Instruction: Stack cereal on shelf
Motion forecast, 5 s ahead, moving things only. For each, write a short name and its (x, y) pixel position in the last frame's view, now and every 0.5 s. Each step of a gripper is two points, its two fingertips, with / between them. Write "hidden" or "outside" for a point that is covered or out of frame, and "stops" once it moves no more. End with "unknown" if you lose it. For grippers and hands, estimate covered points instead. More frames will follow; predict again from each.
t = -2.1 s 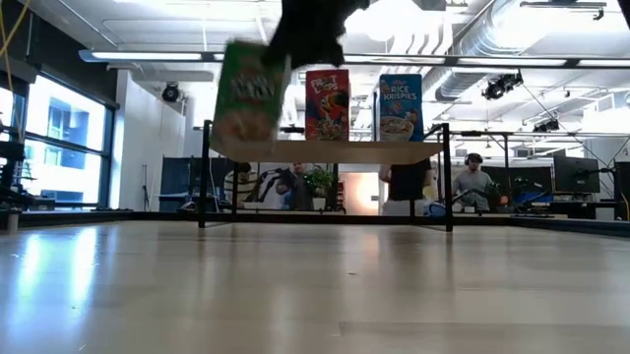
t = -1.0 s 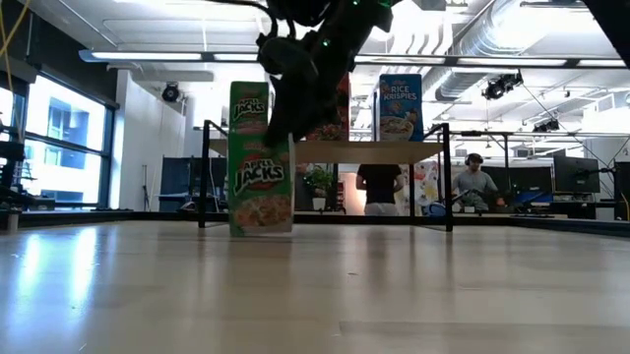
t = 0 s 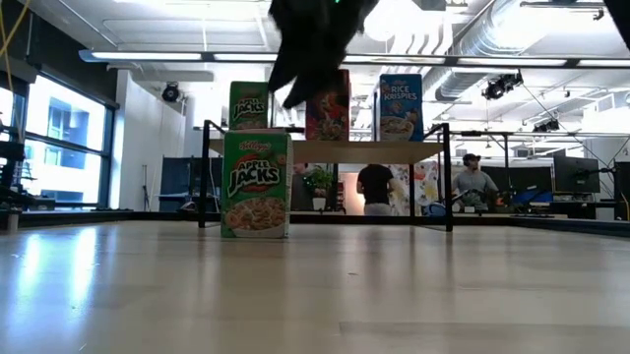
robot's right gripper: (268, 117)/(281, 130) outside/(320, 19) (431, 11)/(425, 33) (479, 54)/(468, 74) (491, 93)/(476, 114) (489, 112)/(475, 133) (490, 117)/(476, 139) stops

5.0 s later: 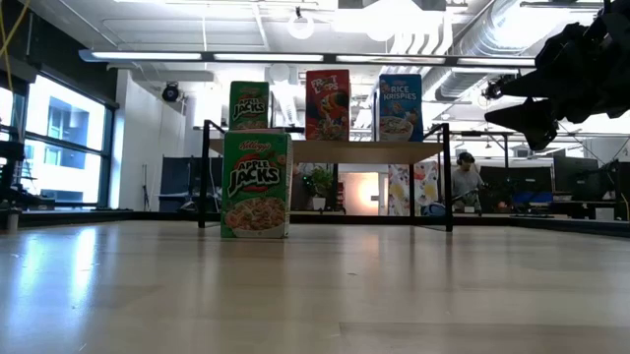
green Apple Jacks cereal box: (256, 184) (256, 184) (256, 184) (256, 184) (256, 184) (256, 184) (256, 184) (244, 146) (225, 85) (231, 57) (239, 73)
robot's left gripper: outside (261, 47)/(251, 36) (273, 71)/(268, 61) (272, 110)/(265, 97) (267, 141)/(259, 132) (266, 151)/(258, 145) (264, 150)/(259, 146) (260, 142)/(256, 138) (226, 62)/(221, 56) (231, 29)/(227, 25) (240, 50)/(235, 47)

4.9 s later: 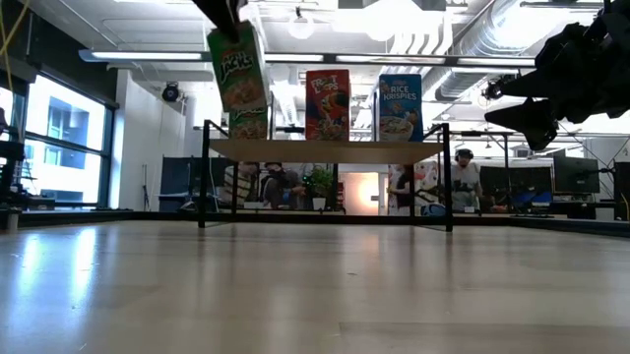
green Apple Jacks cereal box: (239, 67) (240, 95) (241, 98) (242, 100) (243, 102) stops
robot's left gripper: (239, 43)/(235, 41) (241, 70)/(237, 68) (244, 75)/(240, 73) (244, 78)/(240, 77) (245, 79)/(240, 77) (249, 78)/(243, 77) (251, 78)/(245, 77) (252, 69)/(247, 69) (245, 27)/(243, 18) outside outside

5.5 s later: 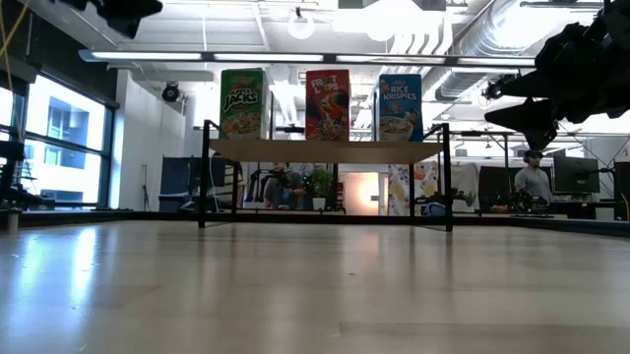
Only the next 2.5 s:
robot's left gripper: (164, 6)/outside (155, 33)/(128, 11) (156, 61)/(131, 42) (162, 89)/(143, 74) (162, 88)/(142, 79) (162, 88)/(142, 79)

